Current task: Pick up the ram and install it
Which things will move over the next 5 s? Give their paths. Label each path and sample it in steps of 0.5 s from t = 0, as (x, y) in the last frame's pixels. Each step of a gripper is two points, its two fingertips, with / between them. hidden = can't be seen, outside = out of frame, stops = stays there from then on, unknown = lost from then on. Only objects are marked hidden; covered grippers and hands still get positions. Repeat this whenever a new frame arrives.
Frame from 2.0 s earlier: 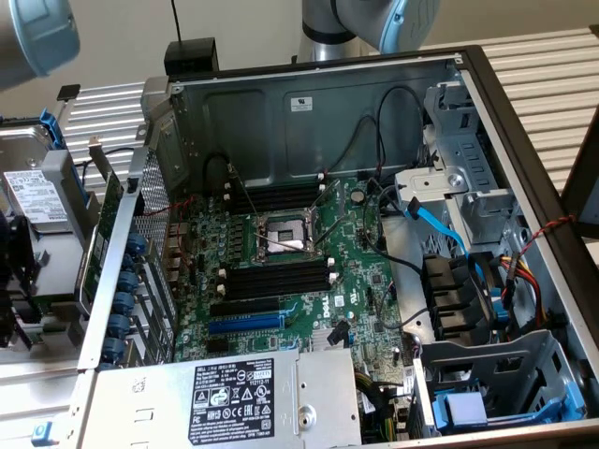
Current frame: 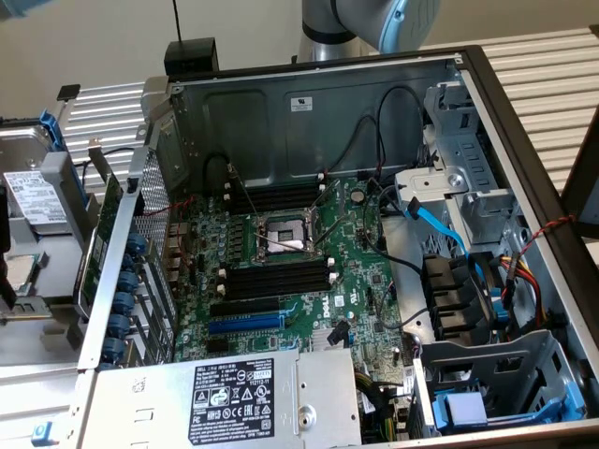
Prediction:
green RAM stick: (0, 311) (0, 293) (0, 275) (0, 256) (0, 235) (0, 213) (0, 189) (0, 163) (9, 140) (24, 120) (42, 108)
black robot gripper: outside outside outside outside outside outside (3, 192)/(5, 187) (11, 166)/(14, 160) (23, 143)/(26, 138) (39, 123)/(42, 118) (58, 111)/(60, 106)

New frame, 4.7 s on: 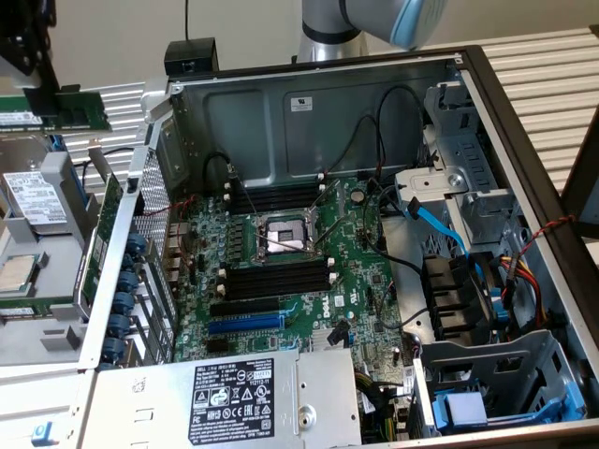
green RAM stick: (30, 112) (51, 105) (72, 98) (92, 92) (110, 87) (127, 83) (145, 80) (165, 77) (188, 73) (213, 71) (235, 69)
black robot gripper: (45, 115)/(48, 110) (66, 108)/(69, 103) (87, 101)/(89, 96) (108, 94)/(110, 90) (127, 89)/(129, 84) (144, 85)/(146, 81) (163, 82)/(165, 77) (184, 79)/(186, 74) (208, 75)/(209, 71) (234, 73)/(235, 68) (256, 71)/(257, 66)

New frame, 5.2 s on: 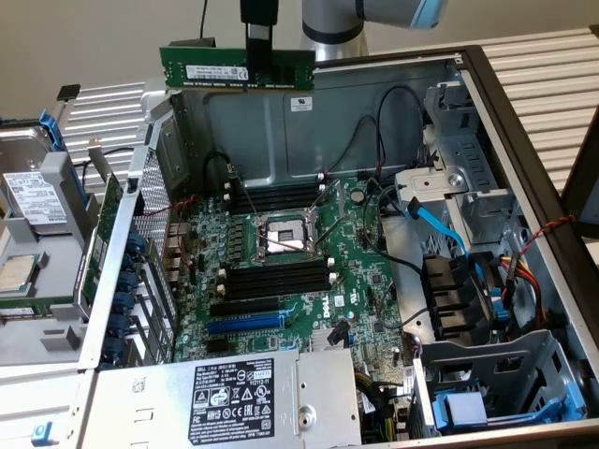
green RAM stick: (238, 69) (246, 65) (251, 61) (254, 57) (256, 56) (256, 62) (258, 73) (259, 83) (261, 95) (262, 106) (263, 117)
black robot gripper: (259, 71)/(260, 66) (267, 66)/(267, 62) (271, 62)/(271, 57) (273, 57)/(273, 52) (274, 56)/(274, 52) (275, 62)/(275, 57) (276, 73)/(276, 69) (277, 84)/(277, 80) (278, 95)/(278, 90) (279, 106)/(279, 102) (279, 117)/(279, 112)

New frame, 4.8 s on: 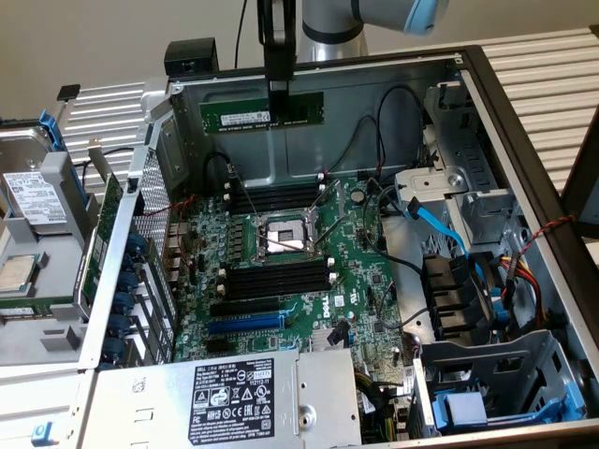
green RAM stick: (263, 113) (264, 123) (265, 133) (265, 143) (265, 152) (265, 160) (265, 169) (266, 178) (267, 187) (268, 195) (269, 203)
black robot gripper: (279, 113)/(279, 109) (279, 123)/(279, 118) (280, 133)/(280, 129) (281, 143)/(281, 138) (281, 152)/(281, 147) (281, 160)/(281, 156) (282, 169)/(282, 164) (283, 178)/(283, 173) (284, 187)/(284, 182) (285, 195)/(285, 191) (286, 203)/(286, 199)

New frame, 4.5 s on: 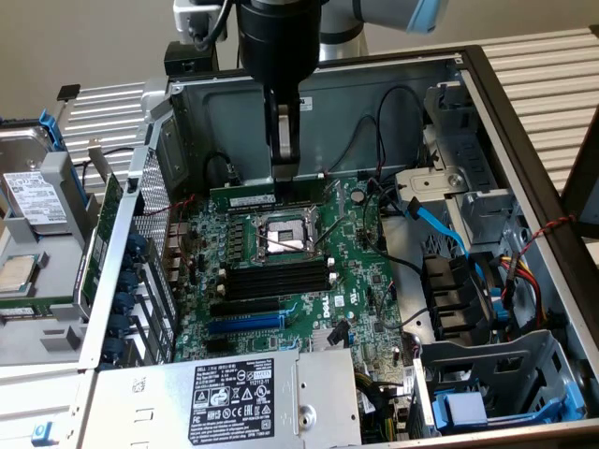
green RAM stick: (268, 195) (269, 203) (270, 211) (271, 219) (272, 226) (272, 231) (272, 236) (273, 242) (273, 248) (274, 254) (275, 258)
black robot gripper: (285, 195)/(285, 191) (286, 203)/(286, 199) (287, 211)/(287, 206) (288, 219)/(288, 214) (289, 226)/(289, 222) (290, 231)/(290, 226) (290, 236)/(290, 232) (290, 242)/(290, 237) (291, 248)/(291, 244) (292, 254)/(292, 249) (292, 258)/(292, 254)

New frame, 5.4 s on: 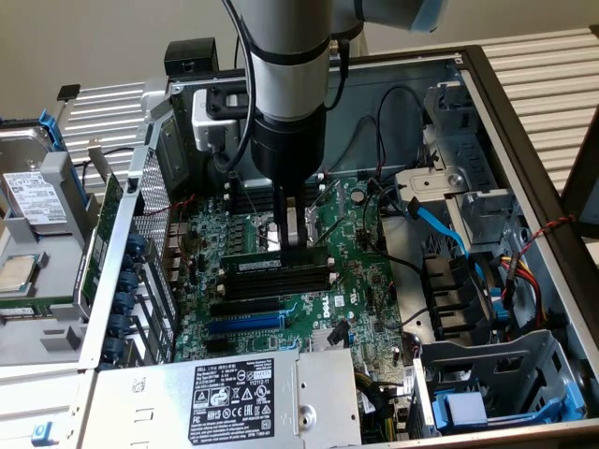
black robot gripper: (293, 261)/(293, 256) (293, 263)/(293, 259) (293, 265)/(293, 260) (294, 266)/(294, 261) (294, 267)/(294, 262) (294, 268)/(294, 264) (294, 269)/(294, 265) stops

